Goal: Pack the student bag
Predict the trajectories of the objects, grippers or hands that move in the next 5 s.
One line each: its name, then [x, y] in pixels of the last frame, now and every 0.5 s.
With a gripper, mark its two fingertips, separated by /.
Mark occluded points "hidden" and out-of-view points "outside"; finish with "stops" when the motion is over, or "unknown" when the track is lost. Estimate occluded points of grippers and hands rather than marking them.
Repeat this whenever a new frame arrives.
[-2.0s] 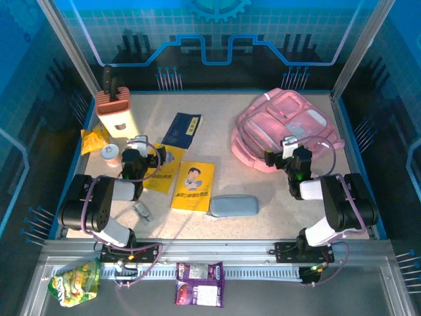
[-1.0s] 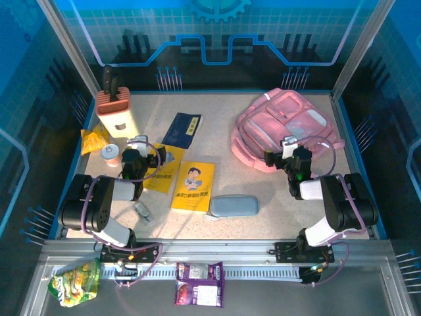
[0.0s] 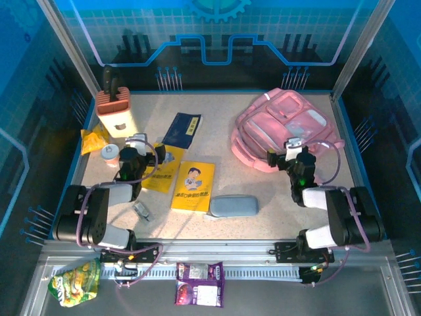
pink backpack: [284, 130] [284, 130] [284, 130] [282, 130] [278, 131] [269, 133] [267, 134] [268, 134] [269, 134] stops
robot's left gripper: [138, 144]/[160, 144] [140, 138]/[161, 138] [142, 147]/[159, 138] [180, 157]/[198, 151] [193, 157]/[210, 154] [194, 157]/[212, 154] [224, 166]/[242, 166] [237, 168]/[255, 168] [239, 166]/[257, 166] [229, 153]/[247, 151] [223, 143]/[242, 142]
robot's right gripper: [272, 149]/[295, 145] [290, 133]/[313, 138] [290, 145]/[308, 157] [262, 148]/[281, 156] [229, 156]/[249, 160] [228, 145]/[247, 151] [280, 149]/[296, 164] [289, 153]/[299, 168] [293, 157]/[293, 158] [282, 160]/[282, 161] [281, 161]/[281, 162]

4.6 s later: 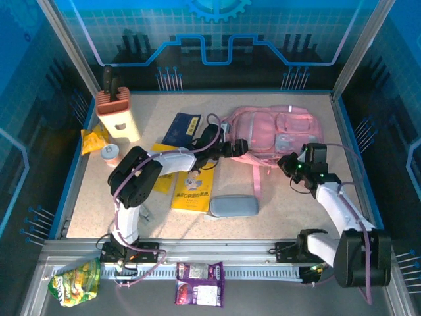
pink backpack: [272, 136] [271, 136] [270, 137] [270, 138] [269, 138] [269, 139] [268, 139] [265, 139] [262, 137] stops
robot's left gripper: [228, 147]/[246, 146] [221, 142]/[238, 141] [246, 178]/[258, 185] [262, 177]/[271, 183] [269, 171]/[274, 174] [268, 170]/[269, 171] [259, 170]/[260, 170] [254, 172]/[254, 172] [267, 169]/[268, 170] [267, 173]/[268, 173] [268, 174]/[268, 174]
robot's right gripper: [279, 162]/[279, 162] [280, 161]/[281, 162] [278, 162]/[279, 163] [278, 163]/[279, 164] [278, 164]/[278, 164] [278, 164]/[278, 165] [279, 165]/[280, 165] [282, 161]/[282, 162] [291, 149]/[293, 152] [279, 157]/[285, 172] [269, 161]/[271, 167]

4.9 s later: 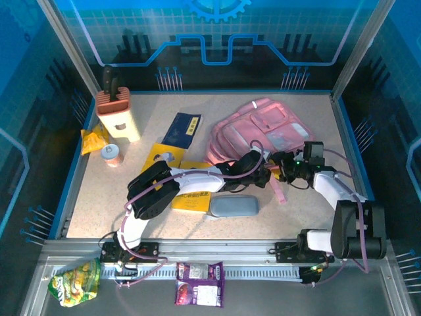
pink backpack: [261, 136] [267, 135] [272, 134] [272, 134] [271, 134] [271, 135] [271, 135] [270, 136] [268, 137] [268, 139] [265, 139]
robot's left gripper: [267, 174]/[268, 174] [267, 176]/[268, 176] [245, 167]/[246, 167] [257, 169]/[258, 169] [258, 173]/[259, 174] [262, 174]/[262, 175] [260, 179]/[261, 179] [245, 172]/[245, 172] [249, 176]/[250, 176] [260, 180]/[261, 180] [262, 180]/[263, 180]
robot's right gripper: [269, 160]/[272, 169] [274, 160]/[275, 162] [286, 150]/[286, 151] [290, 135]/[298, 150] [273, 158]/[281, 177] [267, 160]/[271, 171] [276, 164]/[276, 165] [286, 158]/[286, 159] [287, 145]/[299, 162] [274, 166]/[285, 185] [273, 169]/[277, 182]

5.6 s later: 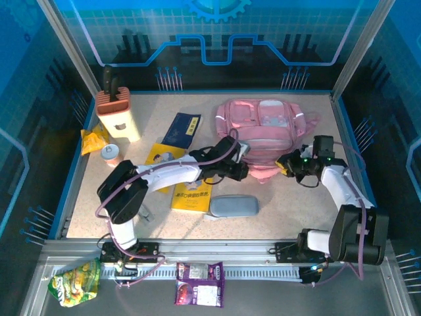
pink backpack: [261, 137] [254, 134] [253, 134] [253, 134] [249, 132] [253, 131] [262, 132] [267, 136] [268, 139] stops
robot's left gripper: [245, 171]/[246, 172] [236, 168]/[236, 168] [241, 168]/[241, 168] [250, 174]/[251, 174] [249, 173]/[250, 174] [235, 164]/[235, 164] [232, 147]/[233, 147] [225, 136]/[233, 137] [207, 145]/[221, 145] [177, 181]/[197, 179] [168, 199]/[185, 194]
robot's right gripper: [277, 163]/[278, 166] [284, 148]/[292, 160] [268, 163]/[281, 181] [262, 161]/[271, 179] [267, 164]/[270, 170] [280, 161]/[283, 166] [281, 162]/[284, 166] [255, 166]/[264, 177] [246, 170]/[262, 182] [218, 191]/[238, 192] [205, 193]/[220, 192]

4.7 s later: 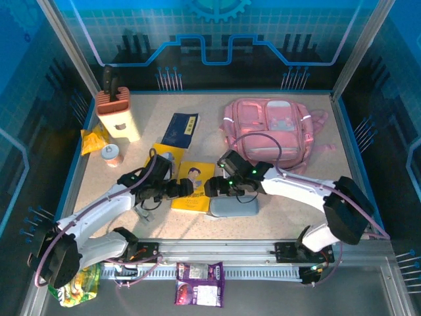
yellow book with cartoon cover: [193, 186] [193, 186] [194, 186] [194, 186] [193, 185] [193, 184] [193, 183] [195, 172] [197, 162] [199, 155] [201, 151]
robot's left gripper: [170, 194]/[190, 190] [169, 198]/[184, 193] [174, 198]/[185, 193] [174, 198]/[184, 194] [173, 199]/[184, 194] [173, 199]/[184, 194] [173, 199]/[184, 194] [168, 181]/[182, 173] [178, 167]/[187, 158] [182, 161]/[187, 154] [186, 159]/[188, 156]
robot's right gripper: [208, 192]/[226, 191] [203, 193]/[218, 194] [196, 193]/[212, 194] [195, 189]/[211, 191] [198, 187]/[207, 189] [200, 187]/[204, 188] [202, 187]/[204, 187] [209, 173]/[210, 174] [210, 162]/[211, 163] [209, 157]/[210, 158] [212, 156]/[213, 156]

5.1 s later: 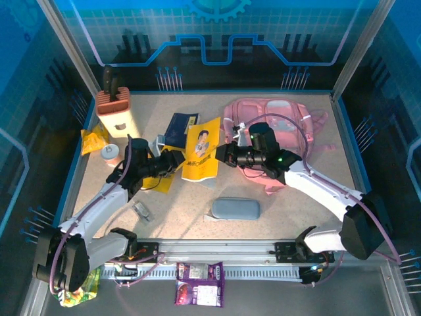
yellow book with cartoon cover: [201, 151] [205, 147] [208, 144] [214, 136] [219, 132] [222, 134] [245, 143] [280, 162] [297, 155] stops
robot's left gripper: [187, 159]/[188, 157] [189, 153]/[190, 152] [191, 145]/[192, 144] [199, 135]/[200, 134] [200, 135]/[200, 135] [202, 140]/[202, 140] [199, 145]/[208, 142] [221, 150]/[232, 158] [252, 151]/[260, 166] [259, 149]/[266, 167] [264, 154]/[265, 155]
robot's right gripper: [212, 155]/[213, 156] [216, 156]/[221, 159] [215, 157]/[228, 167] [215, 148]/[222, 162] [228, 140]/[230, 150] [234, 149]/[234, 150] [253, 153]/[254, 154] [284, 169]/[286, 171] [303, 163]/[304, 165] [308, 161]/[310, 163] [308, 160]/[310, 162]

